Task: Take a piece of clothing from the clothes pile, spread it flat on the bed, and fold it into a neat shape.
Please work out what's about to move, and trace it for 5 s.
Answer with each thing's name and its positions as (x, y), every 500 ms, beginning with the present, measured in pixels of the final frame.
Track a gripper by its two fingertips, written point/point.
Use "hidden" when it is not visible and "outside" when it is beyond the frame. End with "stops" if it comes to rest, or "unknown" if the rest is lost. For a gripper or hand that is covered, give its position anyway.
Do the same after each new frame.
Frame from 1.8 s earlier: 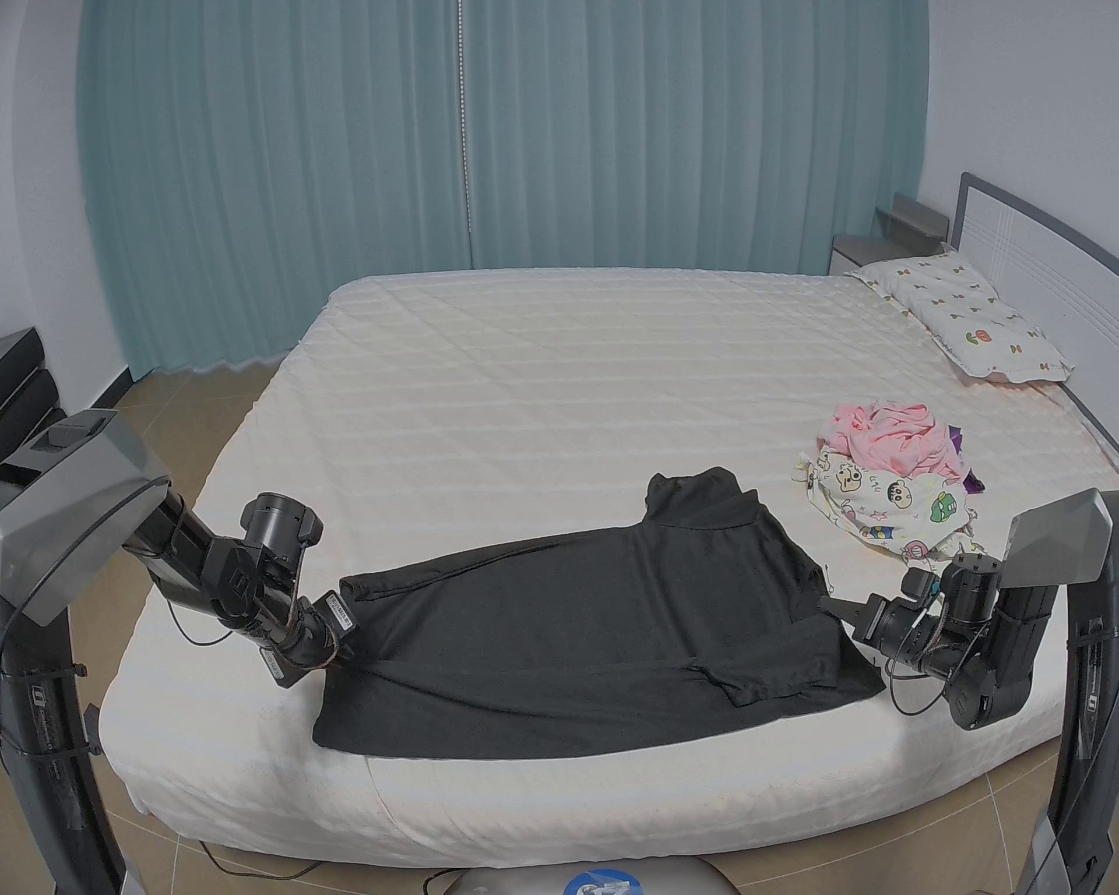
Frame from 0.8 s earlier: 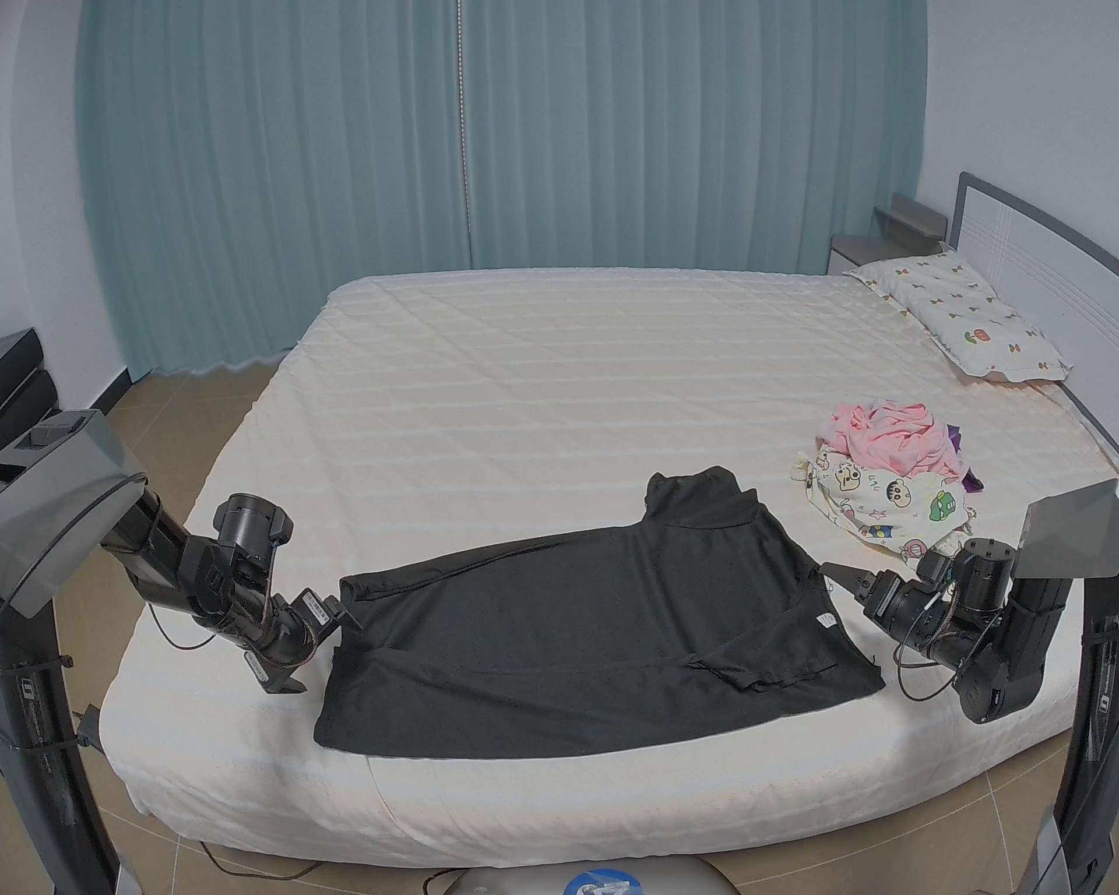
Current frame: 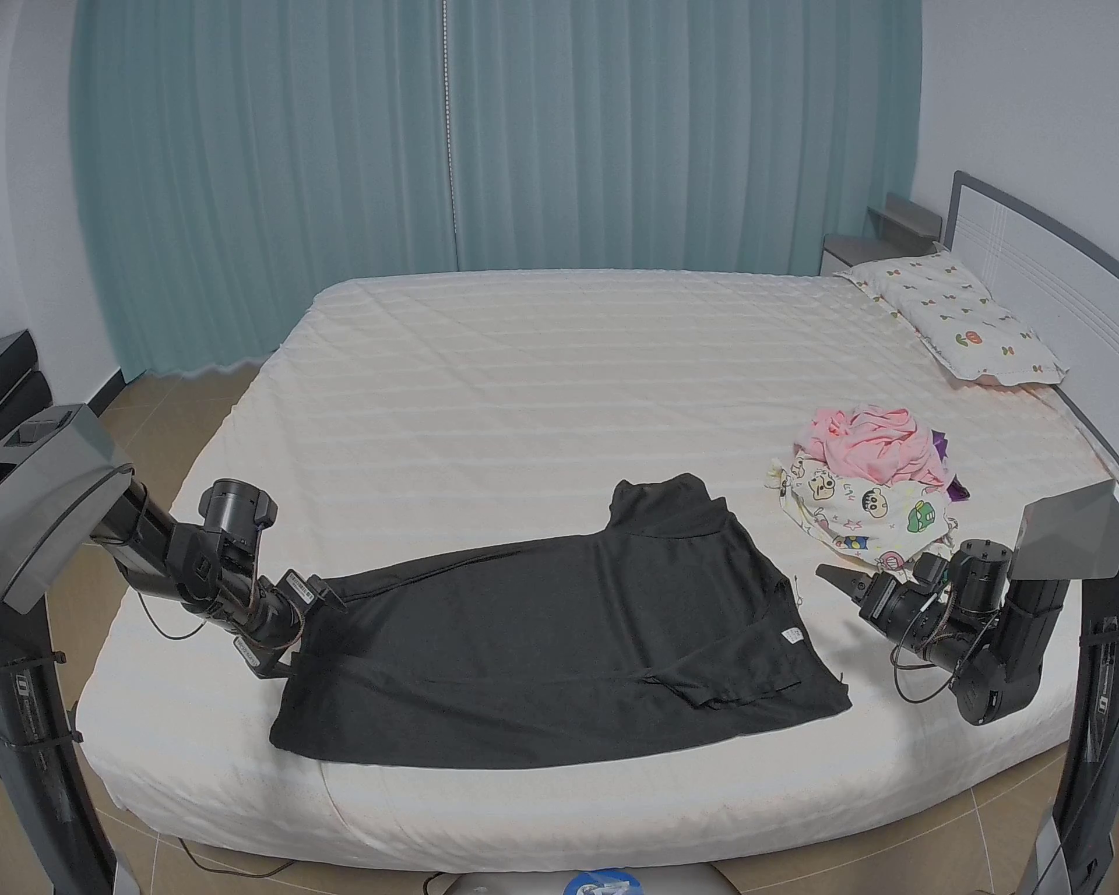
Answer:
robot's left gripper: (296, 666)/(344, 607) (302, 637)/(350, 578) (314, 622)/(361, 567) (292, 575)/(316, 509) (279, 583)/(309, 523) (295, 575)/(342, 533) (291, 581)/(345, 557) (312, 567)/(316, 565) (309, 567)/(312, 565) (309, 578)/(312, 576) (309, 578)/(311, 576)
robot's right gripper: (820, 566)/(854, 594) (801, 571)/(838, 598) (802, 573)/(838, 600) (801, 577)/(838, 604) (801, 577)/(838, 603) (795, 566)/(833, 590) (776, 559)/(816, 580) (759, 544)/(802, 567) (734, 505)/(786, 525) (709, 505)/(761, 522) (723, 525)/(726, 526)

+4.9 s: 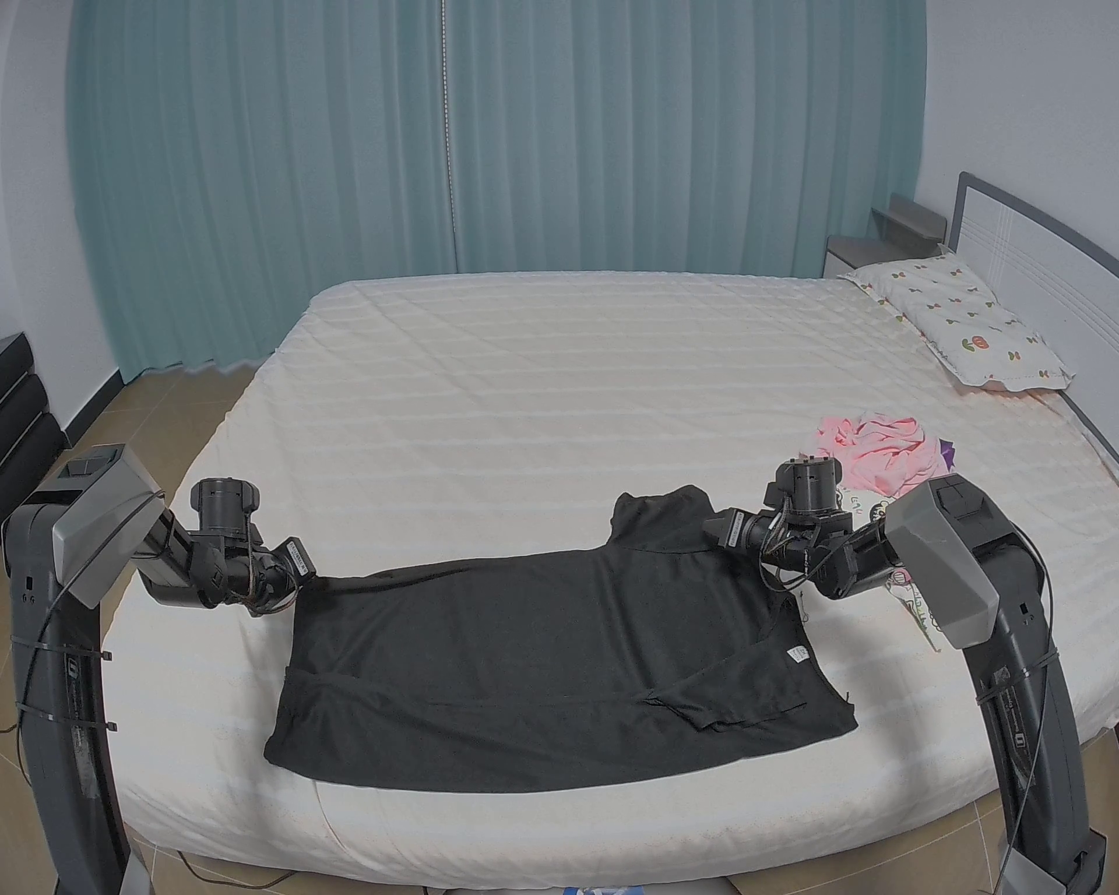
black T-shirt: (561, 659) (561, 657) (561, 655) (558, 650) (555, 643) (559, 659) (566, 682) stops
robot's left gripper: (309, 578)/(311, 576) (305, 572)/(308, 569) (298, 566)/(301, 564) (291, 553)/(294, 550) (278, 539)/(281, 537) (269, 569)/(272, 567) (267, 636)/(270, 635) (275, 669)/(280, 667) (255, 687)/(314, 668) (244, 663)/(291, 619) (249, 658)/(292, 609)
robot's right gripper: (715, 522)/(730, 527) (741, 513)/(744, 514) (764, 501)/(767, 502) (772, 488)/(774, 490) (771, 478)/(773, 480) (778, 514)/(781, 515) (787, 572)/(790, 573) (782, 610)/(785, 611) (755, 590)/(806, 608) (719, 564)/(770, 586) (734, 589)/(747, 594)

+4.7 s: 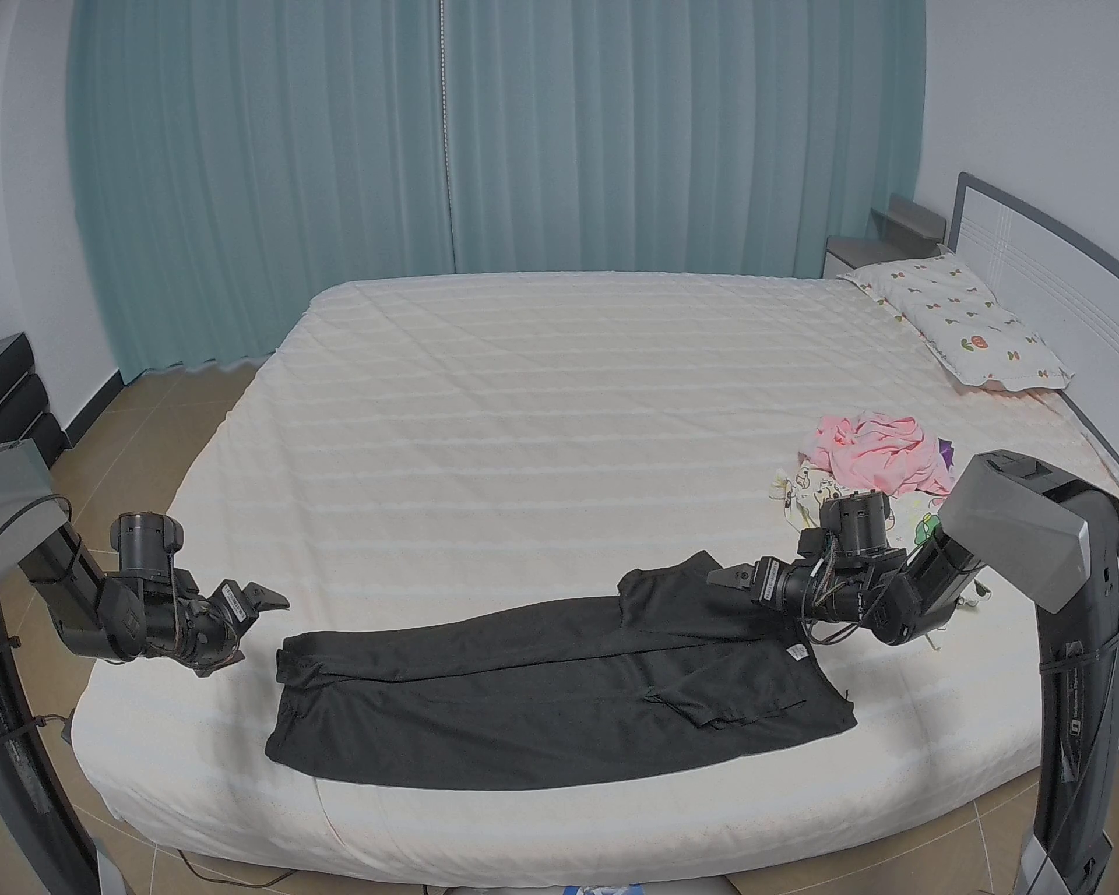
black T-shirt: (566, 687) (566, 687) (566, 687) (566, 687) (566, 687) (566, 687) (566, 685) (565, 684) (561, 678) (558, 667) (555, 656)
robot's left gripper: (244, 652)/(287, 602) (251, 664)/(294, 615) (252, 674)/(296, 626) (262, 685)/(304, 633) (278, 677)/(313, 631) (289, 645)/(291, 641) (288, 641)/(291, 637) (287, 640)/(290, 636) (278, 583)/(281, 579) (276, 546)/(279, 542) (279, 558)/(281, 554)
robot's right gripper: (713, 573)/(765, 594) (743, 599)/(746, 601) (764, 607)/(767, 609) (749, 596)/(800, 621) (747, 581)/(797, 632) (729, 587)/(776, 649) (710, 598)/(760, 656) (739, 618)/(741, 621) (752, 548)/(754, 551) (758, 512)/(760, 516) (763, 488)/(766, 491)

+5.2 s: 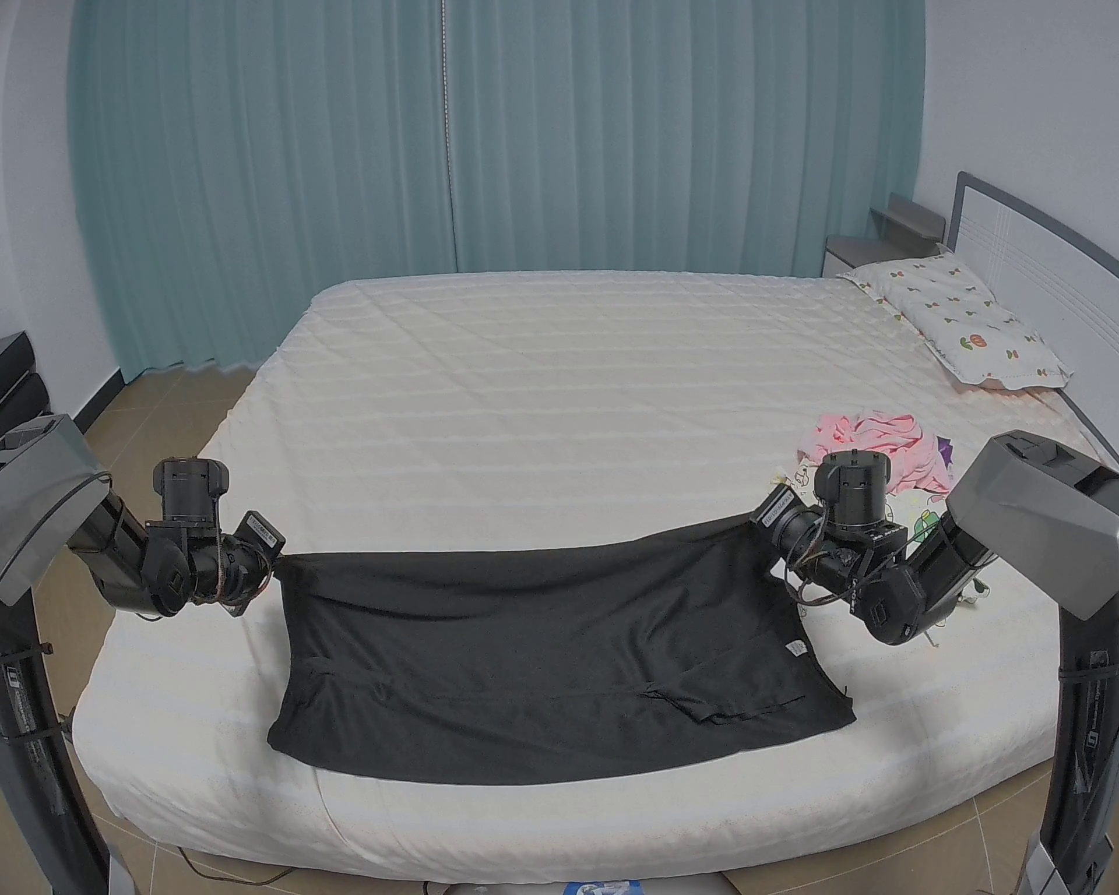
black T-shirt: (554, 652) (561, 668) (566, 679) stops
robot's left gripper: (279, 565)/(281, 561) (279, 612)/(282, 609) (285, 652)/(288, 649) (288, 679)/(291, 677) (286, 672)/(290, 670) (285, 666)/(288, 664) (273, 676)/(303, 652) (261, 705)/(307, 656) (260, 709)/(317, 682) (272, 706)/(328, 690) (282, 724)/(285, 723)
robot's right gripper: (760, 516)/(763, 518) (762, 571)/(765, 574) (760, 607)/(763, 609) (759, 626)/(762, 628) (772, 626)/(775, 628) (776, 623)/(779, 624) (753, 617)/(797, 636) (788, 611)/(837, 652) (803, 627)/(846, 669) stops

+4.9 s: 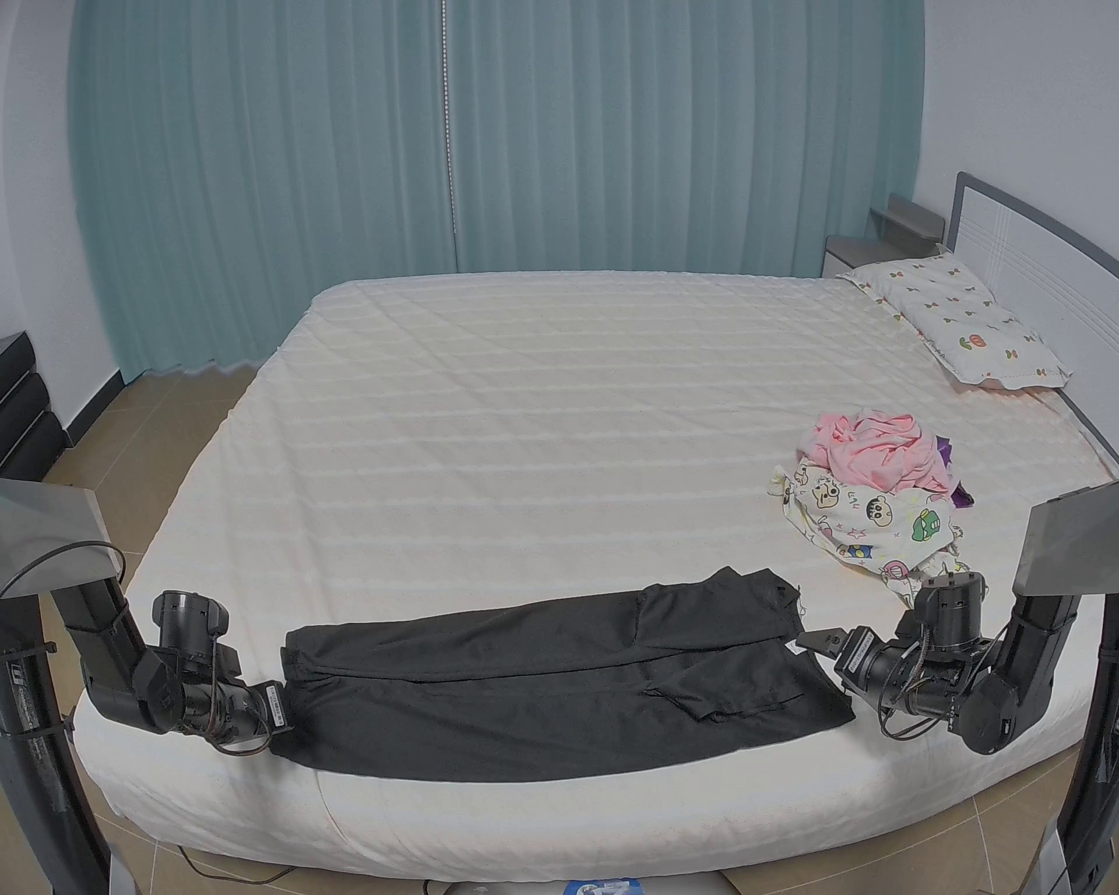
robot's left gripper: (285, 721)/(289, 720) (269, 736)/(273, 735) (244, 745)/(305, 727) (270, 721)/(315, 674) (273, 710)/(316, 660) stops
robot's right gripper: (803, 635)/(846, 676) (805, 634)/(848, 676) (804, 629)/(846, 672) (770, 639)/(812, 690) (743, 642)/(787, 696) (721, 634)/(769, 687) (731, 653)/(782, 705) (710, 662)/(763, 711) (705, 657)/(755, 710) (738, 685)/(741, 687) (745, 672)/(748, 675)

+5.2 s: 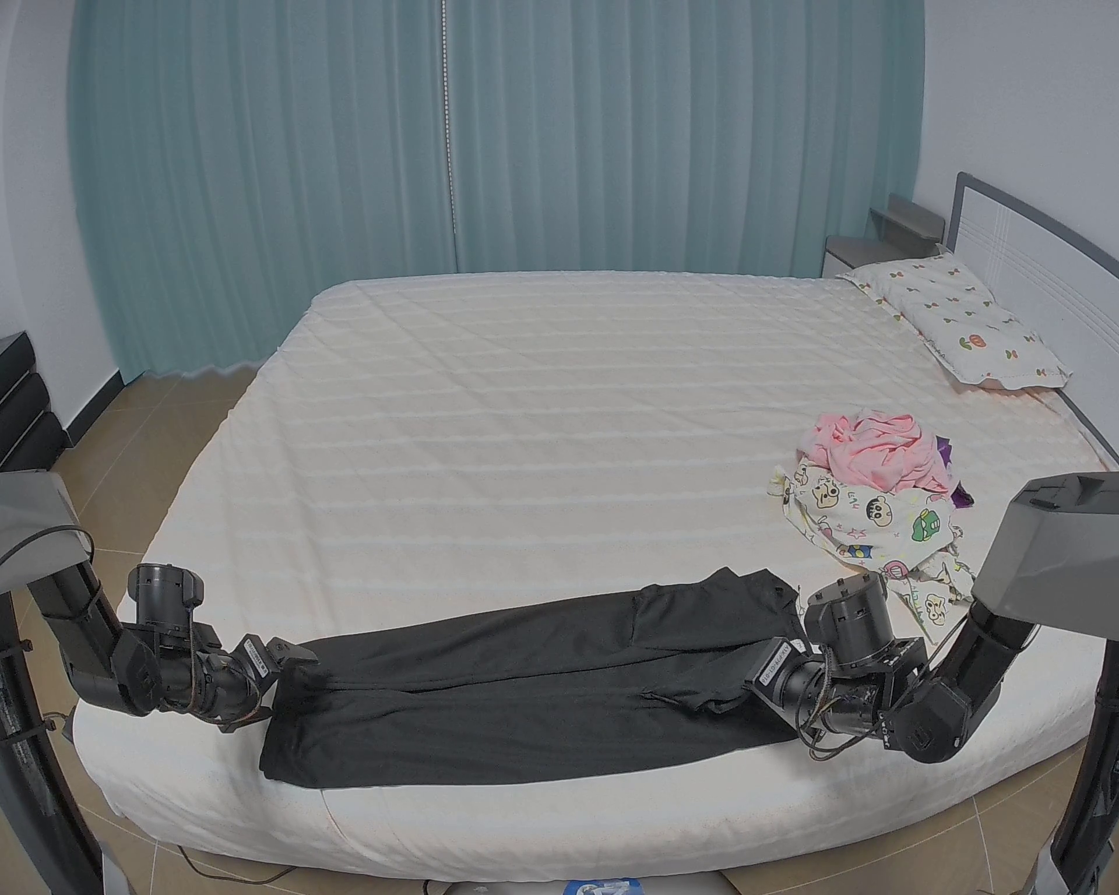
robot's left gripper: (272, 709)/(315, 659) (272, 709)/(316, 660) (272, 710)/(316, 660) (272, 710)/(316, 660) (272, 710)/(316, 660) (272, 710)/(316, 660) (272, 709)/(316, 659) (270, 705)/(313, 655) (267, 663)/(310, 614) (286, 652)/(303, 636) (287, 632)/(289, 629)
robot's right gripper: (751, 679)/(754, 681) (754, 705)/(758, 707) (723, 703)/(785, 736) (763, 644)/(818, 686) (761, 630)/(814, 673) (774, 645)/(779, 650) (794, 642)/(798, 646) (793, 621)/(839, 668) (795, 608)/(839, 655) stops

